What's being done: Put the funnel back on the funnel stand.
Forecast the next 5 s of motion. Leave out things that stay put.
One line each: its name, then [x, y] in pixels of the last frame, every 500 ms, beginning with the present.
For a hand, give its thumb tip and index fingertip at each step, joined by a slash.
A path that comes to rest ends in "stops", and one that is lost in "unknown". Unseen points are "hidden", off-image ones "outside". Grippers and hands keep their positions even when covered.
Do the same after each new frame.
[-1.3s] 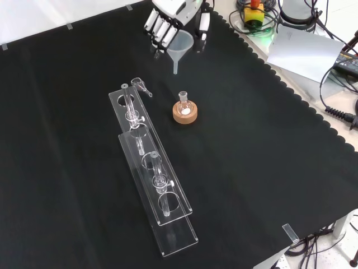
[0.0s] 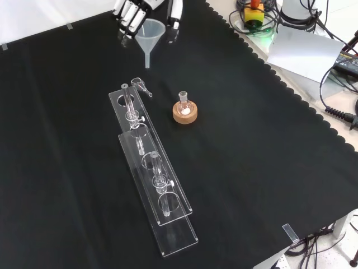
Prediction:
translucent plastic funnel: [149, 38] [129, 49] [119, 61] [118, 67] [119, 72] [120, 76] [121, 80] [121, 85] [121, 88] [122, 91] [123, 92]
white five-fingered robot hand: [171, 41]/[125, 45] [152, 53]/[103, 57] [142, 65]/[93, 70] [141, 71]/[92, 78] [141, 76]/[93, 83] [141, 80]/[94, 89] [142, 85]/[96, 93] [143, 85]/[96, 94] [149, 77]/[101, 85] [159, 65]/[110, 72] [167, 56]/[118, 61]

